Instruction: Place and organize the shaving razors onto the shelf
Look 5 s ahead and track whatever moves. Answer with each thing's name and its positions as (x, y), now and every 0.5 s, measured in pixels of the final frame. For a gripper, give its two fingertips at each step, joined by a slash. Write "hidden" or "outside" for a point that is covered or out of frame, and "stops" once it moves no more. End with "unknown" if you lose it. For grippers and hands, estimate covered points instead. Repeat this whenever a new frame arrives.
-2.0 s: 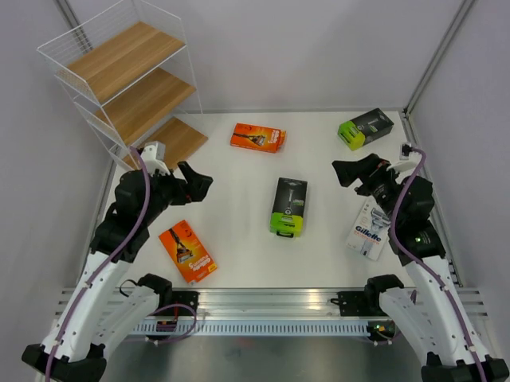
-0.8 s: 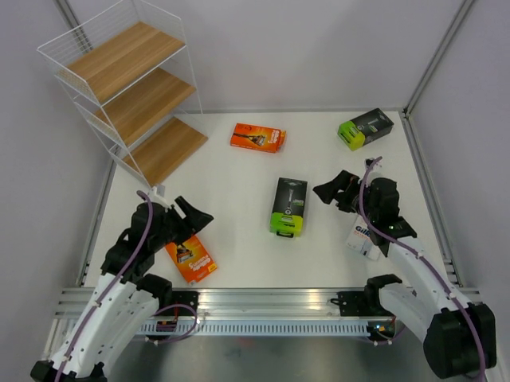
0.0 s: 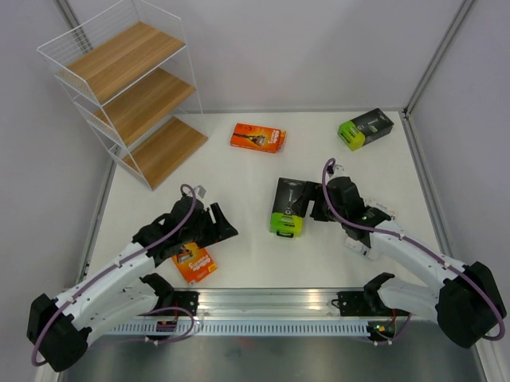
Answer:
black and green razor box: (288, 207) (288, 207) (288, 207) (288, 207) (288, 207) (288, 207) (289, 202) (289, 198) (274, 192) (240, 197) (250, 212)
robot's left gripper: (221, 238)/(236, 231) (237, 230)/(249, 224) (252, 234)/(263, 226) (260, 235)/(268, 228) (276, 236)/(283, 229) (280, 237)/(286, 231) (283, 231)/(287, 226) (285, 222)/(285, 222) (269, 201)/(269, 201) (250, 178)/(250, 178) (244, 196)/(244, 196)
robot's right gripper: (292, 207)/(313, 210) (294, 194)/(317, 198) (304, 187)/(328, 194) (311, 187)/(335, 195) (311, 187)/(334, 195) (313, 187)/(336, 196) (311, 188)/(334, 197) (310, 188)/(333, 197) (308, 185)/(331, 193) (295, 171)/(318, 172) (290, 180)/(311, 176)

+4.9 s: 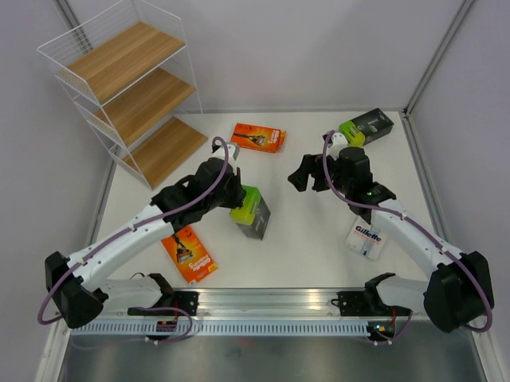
black and green razor box: (251, 213) (244, 212) (244, 212) (245, 210) (247, 208) (249, 206) (250, 206) (249, 205) (227, 190) (212, 170) (206, 151)
robot's left gripper: (244, 193)/(244, 193) (246, 194)/(246, 194) (235, 195)/(247, 199) (237, 196)/(241, 197) (236, 190)/(244, 192) (235, 185)/(249, 189) (245, 182)/(253, 185) (253, 184)/(253, 184) (230, 169)/(230, 169) (204, 145)/(204, 145) (194, 126)/(194, 126)
robot's right gripper: (290, 178)/(310, 174) (287, 192)/(305, 188) (285, 193)/(302, 188) (283, 194)/(300, 189) (281, 197)/(298, 192) (280, 197)/(297, 191) (280, 197)/(297, 192) (279, 197)/(297, 193) (274, 196)/(290, 190) (269, 191)/(285, 185) (265, 187)/(282, 182)

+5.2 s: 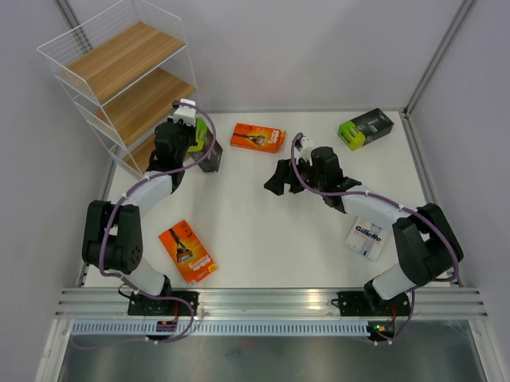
black and green razor box: (205, 145) (194, 140) (194, 136) (193, 132) (190, 132) (190, 132) (192, 133) (194, 132) (194, 132) (195, 132) (198, 133)
robot's left gripper: (192, 120)/(192, 120) (186, 115)/(186, 115) (183, 105)/(183, 105) (185, 106)/(185, 106) (184, 106)/(184, 106) (184, 105)/(184, 105) (182, 102)/(198, 107) (184, 105)/(192, 107) (186, 107)/(190, 108) (185, 109)/(193, 109) (182, 113)/(196, 112)
robot's right gripper: (265, 186)/(283, 181) (264, 187)/(281, 183) (263, 186)/(280, 183) (262, 186)/(280, 182) (262, 185)/(279, 181) (262, 186)/(279, 182) (261, 187)/(278, 183) (259, 191)/(277, 188) (225, 165)/(242, 158) (197, 150)/(214, 144) (192, 141)/(209, 134)

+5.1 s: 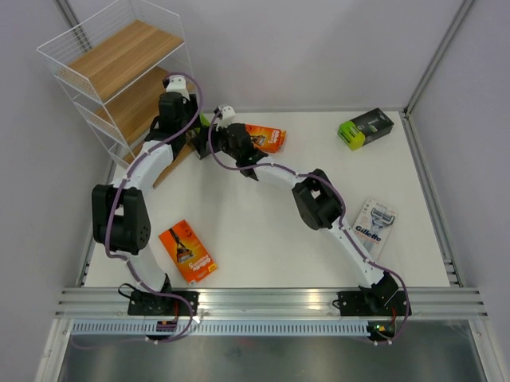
black and green razor box: (198, 133) (198, 133) (198, 134) (197, 135) (196, 135) (195, 132) (190, 126) (184, 121) (182, 119) stops
robot's left gripper: (181, 116)/(197, 114) (173, 116)/(197, 111) (179, 131)/(204, 123) (205, 152)/(228, 146) (217, 152)/(223, 151) (210, 143)/(213, 143) (203, 140)/(207, 139) (199, 138)/(202, 138) (189, 138)/(193, 138) (182, 142)/(186, 142) (191, 143)/(195, 142)
robot's right gripper: (192, 141)/(209, 134) (196, 156)/(213, 148) (205, 162)/(222, 152) (261, 180)/(281, 173) (276, 188)/(297, 184) (274, 191)/(296, 187) (272, 192)/(293, 189) (270, 193)/(291, 189) stops

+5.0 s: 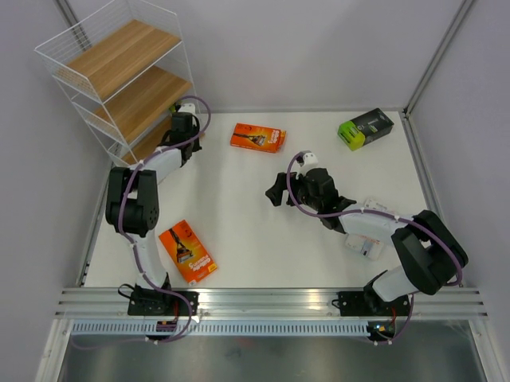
black and green razor box: (178, 119) (178, 119) (178, 120) (173, 122) (160, 133) (152, 144) (152, 145) (152, 144) (151, 145) (148, 149) (147, 151)
robot's left gripper: (191, 143)/(195, 142) (203, 127)/(209, 128) (198, 129)/(204, 131) (188, 127)/(199, 130) (178, 128)/(198, 133) (184, 146)/(204, 145) (181, 144)/(201, 140) (172, 138)/(188, 140) (173, 142)/(179, 144) (167, 158)/(171, 159) (162, 175)/(168, 176)
robot's right gripper: (267, 193)/(287, 189) (267, 194)/(288, 190) (266, 195)/(286, 191) (264, 196)/(284, 192) (264, 196)/(284, 192) (262, 195)/(282, 191) (262, 196)/(281, 192) (262, 196)/(281, 192) (263, 198)/(282, 194) (265, 202)/(284, 197) (265, 204)/(284, 199)

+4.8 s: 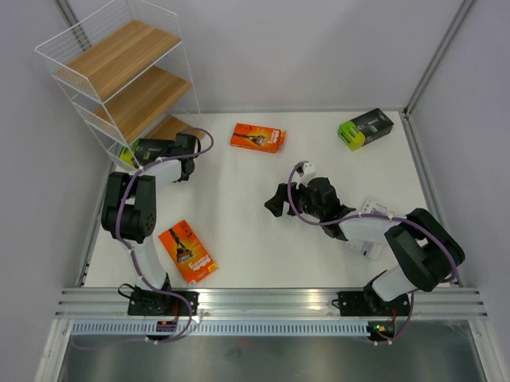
black and green razor box: (147, 151) (147, 151) (147, 151) (147, 151) (145, 154) (139, 163) stops
robot's left gripper: (158, 175)/(162, 176) (171, 147)/(181, 150) (174, 141)/(182, 145) (171, 132)/(178, 137) (169, 142)/(175, 147) (162, 159)/(168, 162) (170, 152)/(181, 157) (217, 164)/(242, 166) (214, 184)/(238, 181) (206, 193)/(230, 187) (199, 199)/(223, 192)
robot's right gripper: (266, 204)/(284, 199) (265, 204)/(284, 199) (264, 204)/(283, 199) (260, 204)/(279, 199) (259, 203)/(277, 198) (258, 202)/(276, 197) (261, 196)/(279, 194) (339, 142)/(360, 154) (341, 137)/(349, 154) (338, 140)/(338, 152) (346, 133)/(345, 148)

